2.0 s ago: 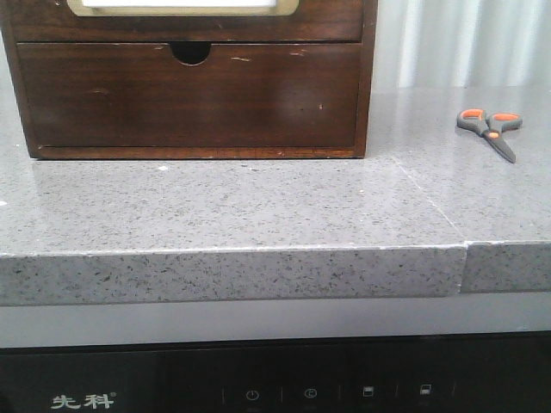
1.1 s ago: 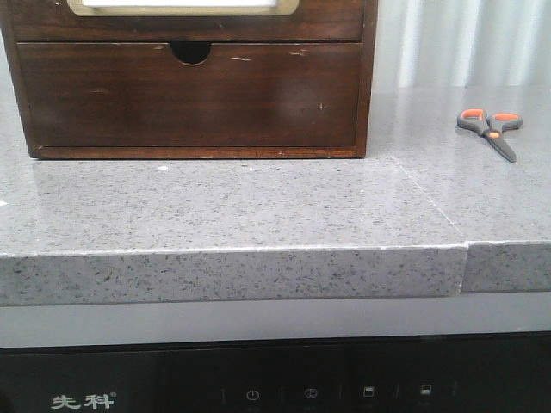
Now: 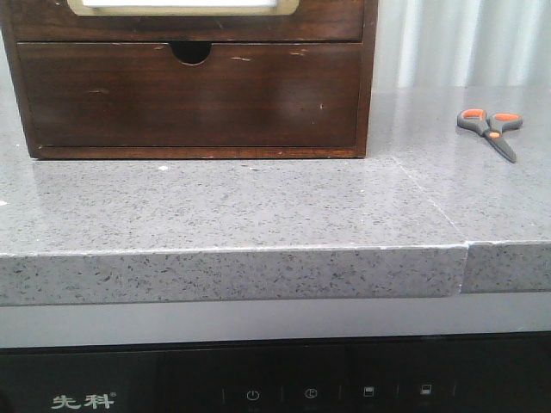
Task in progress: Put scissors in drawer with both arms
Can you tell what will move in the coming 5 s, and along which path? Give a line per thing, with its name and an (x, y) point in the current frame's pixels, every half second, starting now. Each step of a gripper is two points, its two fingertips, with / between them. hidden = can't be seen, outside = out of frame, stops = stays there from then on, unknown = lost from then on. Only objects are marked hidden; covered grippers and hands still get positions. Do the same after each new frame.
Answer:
wooden drawer with white handle: (188, 19) (188, 19) (188, 19) (188, 19) (188, 19) (188, 19) (188, 19) (188, 19) (189, 17) (197, 16) (205, 27)
left gripper: outside outside outside outside outside outside (124, 51)/(120, 0) (136, 25)/(133, 0) (137, 17)/(134, 0) (85, 9)/(85, 0) (52, 35)/(51, 0)

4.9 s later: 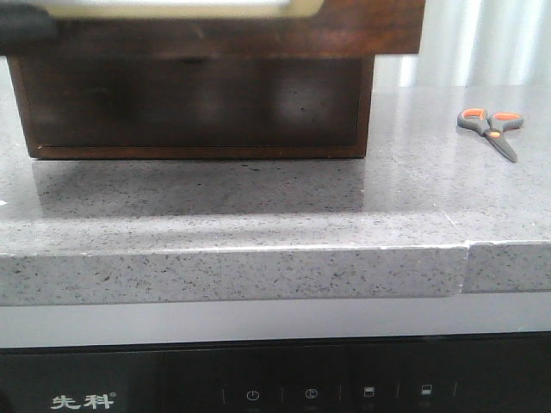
grey and orange scissors: (491, 130) (491, 130) (491, 130) (491, 130) (491, 130) (491, 130) (491, 130) (491, 130) (491, 130) (502, 86) (515, 34)
left gripper: (57, 27)/(57, 0) (32, 67)/(29, 0) outside outside outside outside outside outside outside outside outside
right gripper: outside outside outside outside outside outside (506, 112)/(549, 112) (475, 135)/(542, 134) (476, 141)/(538, 140) (502, 100)/(543, 99) (531, 51)/(549, 52)

